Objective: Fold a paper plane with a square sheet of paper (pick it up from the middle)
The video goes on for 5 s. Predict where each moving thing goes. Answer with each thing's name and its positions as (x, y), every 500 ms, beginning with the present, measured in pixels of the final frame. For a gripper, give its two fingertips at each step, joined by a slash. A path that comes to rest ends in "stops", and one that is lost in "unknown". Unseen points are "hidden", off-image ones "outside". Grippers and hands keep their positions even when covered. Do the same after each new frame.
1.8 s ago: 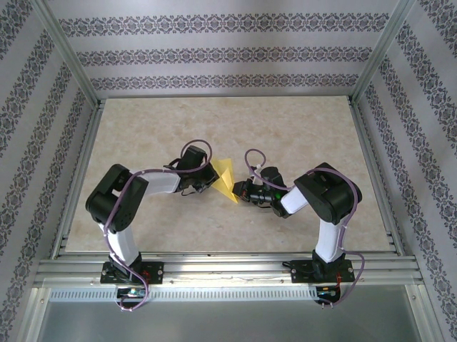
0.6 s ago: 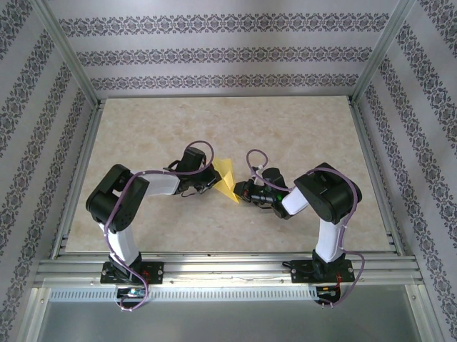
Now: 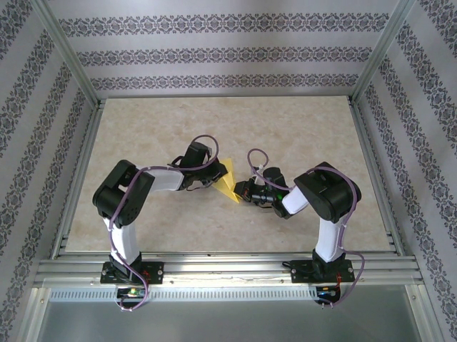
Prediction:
robot's right gripper: (232, 189)/(232, 189) (233, 189)/(233, 189) (233, 189)/(233, 189) (234, 188)/(234, 188) (234, 188)/(234, 188) (236, 187)/(237, 189) (235, 180)/(235, 180) (228, 190)/(228, 190) (230, 191)/(230, 191) stops

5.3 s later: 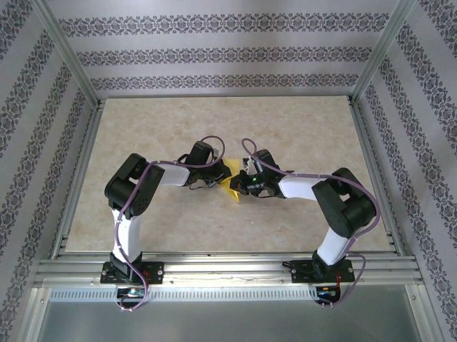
robot's left gripper: (230, 176)/(231, 176) (230, 177)/(231, 176) (231, 177)/(231, 177) (231, 178)/(232, 178) (231, 178)/(231, 178) (231, 178)/(232, 178) (231, 178)/(232, 178) (230, 179)/(233, 177) (236, 184)/(237, 183) (237, 182)/(238, 182) (231, 173)/(232, 172)
robot's right gripper: (229, 187)/(229, 187) (231, 192)/(231, 192) (233, 196)/(233, 196) (235, 203)/(236, 203) (239, 208)/(239, 208) (230, 191)/(230, 191) (228, 190)/(228, 190) (233, 195)/(234, 196) (237, 197)/(237, 198) stops

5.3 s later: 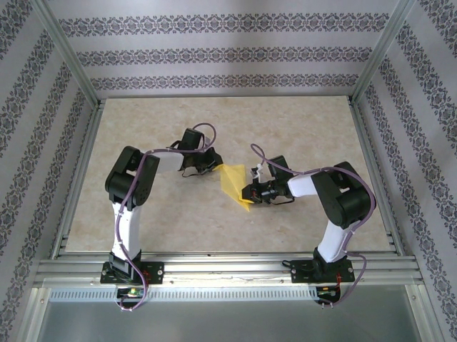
robot's left gripper: (222, 165)/(222, 164) (226, 157)/(227, 156) (234, 178)/(235, 178) (234, 178)/(235, 178) (234, 178)/(234, 178) (234, 179)/(235, 179) (234, 178)/(234, 178) (230, 180)/(230, 180) stops
robot's right gripper: (240, 199)/(240, 199) (242, 200)/(242, 200) (243, 200)/(243, 200) (235, 187)/(235, 187) (234, 191)/(234, 191) (242, 206)/(243, 206) (247, 216)/(248, 216) (247, 210)/(251, 213) stops

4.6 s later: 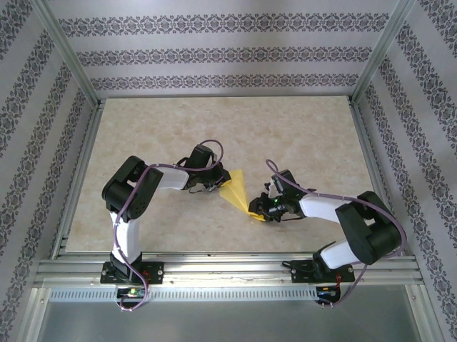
yellow folded paper: (234, 190) (234, 190) (240, 185) (255, 175) (270, 165) (249, 179) (232, 189) (228, 190) (228, 189) (230, 187) (234, 188)
robot's left gripper: (230, 180)/(230, 180) (229, 180)/(230, 180) (229, 180)/(230, 180) (225, 175)/(229, 171) (195, 167)/(203, 163) (169, 164)/(178, 160) (181, 170)/(187, 167) (197, 174)/(201, 172) (210, 177)/(213, 175) (213, 175)/(217, 172) (218, 177)/(223, 174)
robot's right gripper: (247, 212)/(251, 216) (245, 210)/(249, 214) (241, 202)/(244, 205) (245, 197)/(245, 197) (275, 178)/(275, 178) (263, 194)/(263, 194) (239, 197)/(246, 196) (230, 199)/(232, 199) (227, 199)/(229, 200) (226, 196)/(228, 198) (235, 189)/(239, 192)

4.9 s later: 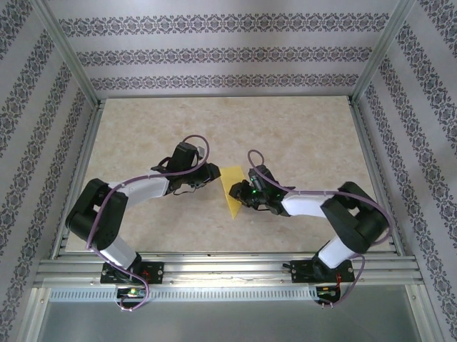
robot's left gripper: (215, 177)/(220, 175) (225, 177)/(230, 175) (227, 182)/(231, 180) (227, 187)/(230, 186) (228, 186)/(231, 185) (228, 186)/(231, 185) (229, 186)/(231, 185) (230, 187)/(232, 186) (232, 186)/(234, 186) (234, 185)/(235, 185) (233, 184)/(236, 183)
robot's right gripper: (230, 193)/(234, 196) (263, 170)/(275, 175) (275, 170)/(288, 183) (254, 179)/(265, 187) (249, 186)/(258, 194) (245, 184)/(252, 190) (243, 185)/(249, 190) (242, 178)/(246, 182) (242, 180)/(245, 183) (246, 182)/(248, 183) (247, 181)/(247, 181)

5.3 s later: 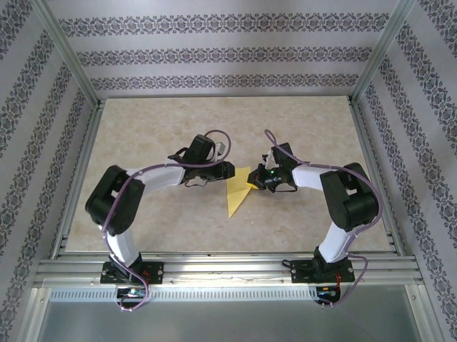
robot's left gripper: (227, 175)/(234, 174) (198, 165)/(220, 169) (194, 170)/(212, 175) (222, 193)/(233, 206) (230, 193)/(238, 206) (233, 192)/(239, 202) (233, 194)/(236, 200) (232, 193)/(235, 199) (232, 194)/(233, 196) stops
robot's right gripper: (247, 183)/(247, 183) (247, 183)/(247, 183) (246, 182)/(246, 182) (247, 180)/(247, 180) (246, 179)/(246, 180) (245, 179)/(246, 180) (245, 179)/(245, 179) (245, 179)/(245, 179) (245, 179)/(245, 179) (250, 173)/(255, 179) (263, 177)/(270, 184)

